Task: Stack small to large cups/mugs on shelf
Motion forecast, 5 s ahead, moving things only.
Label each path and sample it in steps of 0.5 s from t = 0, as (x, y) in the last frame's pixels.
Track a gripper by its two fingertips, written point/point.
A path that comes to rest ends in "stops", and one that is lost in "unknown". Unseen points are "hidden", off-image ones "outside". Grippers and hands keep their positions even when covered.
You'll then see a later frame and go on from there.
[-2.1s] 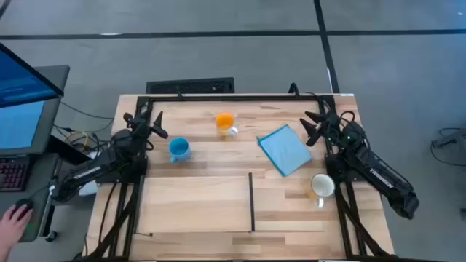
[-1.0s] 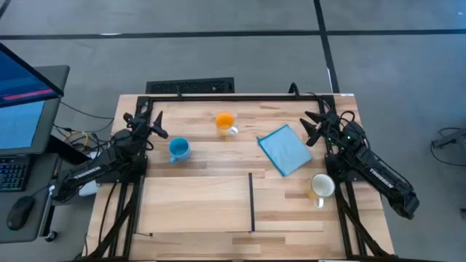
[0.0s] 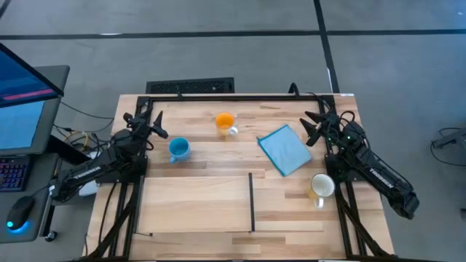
robot's right gripper: (300, 119)/(305, 112) (300, 119)/(305, 112) (300, 119)/(305, 112) (301, 117)/(306, 111) (321, 102)/(322, 97) (324, 102)/(331, 96) (319, 128)/(325, 122) (312, 150)/(316, 141) (322, 174)/(324, 163) (324, 179)/(326, 168) (321, 179)/(323, 168)

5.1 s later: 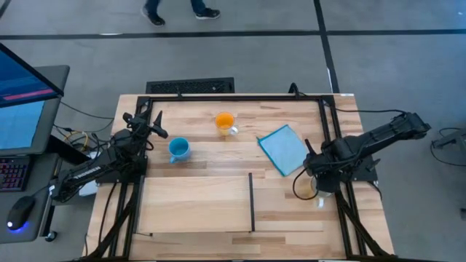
large yellow mug with white interior: (320, 188) (320, 188) (319, 185) (318, 184) (316, 177) (299, 158) (274, 147) (245, 159) (241, 183) (242, 192) (241, 195)
robot's right gripper: (321, 179)/(322, 168) (317, 177)/(318, 169) (318, 174)/(318, 172) (317, 174)/(317, 173) (317, 168)/(318, 167) (312, 150)/(312, 149) (282, 130)/(282, 129) (246, 143)/(246, 141) (245, 168)/(245, 167) (245, 179)/(245, 177) (243, 180)/(242, 179)

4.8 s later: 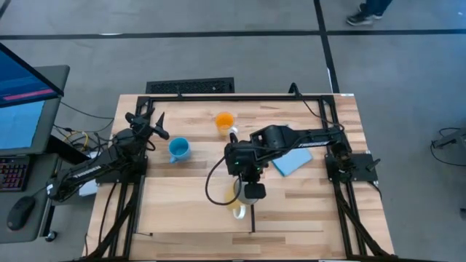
robot's right gripper: (244, 180)/(243, 179) (243, 181)/(243, 179) (243, 183)/(242, 180) (243, 183)/(242, 180) (243, 183)/(242, 180) (243, 183)/(242, 180) (243, 183)/(242, 180) (243, 183)/(242, 180) (243, 183)/(242, 178) (239, 184)/(238, 178) (235, 184)/(234, 178)

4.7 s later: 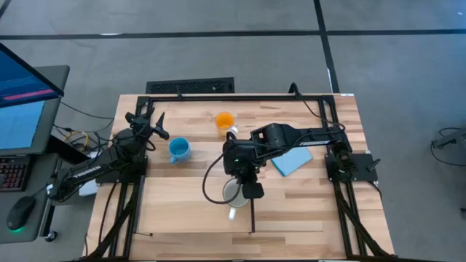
robot's right gripper: (238, 184)/(237, 178) (234, 184)/(233, 178) (233, 185)/(232, 179) (232, 185)/(230, 179) (231, 185)/(229, 179) (231, 185)/(230, 179) (237, 153)/(236, 146) (261, 104)/(261, 97) (291, 79)/(291, 73) (295, 95)/(293, 91) (296, 106)/(294, 101)

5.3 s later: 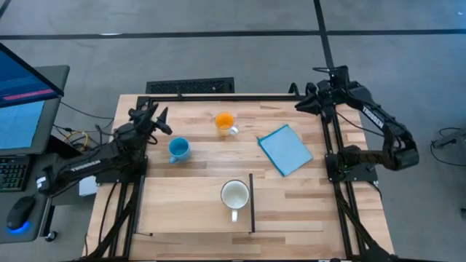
robot's left gripper: (159, 104)/(167, 107) (164, 103)/(172, 106) (166, 101)/(174, 106) (180, 99)/(186, 105) (198, 84)/(203, 89) (211, 85)/(216, 94) (211, 94)/(216, 104) (215, 103)/(219, 113) (215, 104)/(220, 114) (215, 112)/(221, 120) (218, 116)/(222, 123)
robot's right gripper: (297, 108)/(295, 105) (288, 98)/(288, 95) (302, 110)/(304, 107) (305, 116)/(307, 113) (304, 119)/(305, 116) stops

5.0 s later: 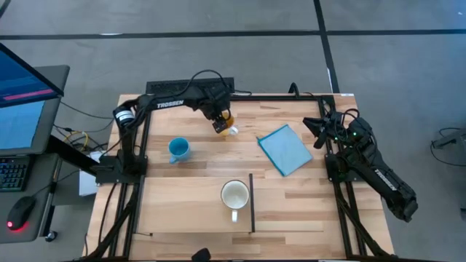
small mug with orange interior: (226, 124) (224, 127) (214, 123) (204, 119) (193, 137) (192, 160) (200, 181) (200, 196) stops
robot's left gripper: (218, 116)/(222, 123) (220, 119)/(220, 120) (214, 122)/(214, 122) (202, 110)/(202, 110) (193, 121)/(193, 121) (191, 145)/(191, 145) (203, 169)/(203, 169) (202, 182)/(202, 182) (200, 185)/(200, 185) (202, 184)/(202, 184) (204, 183)/(204, 185)

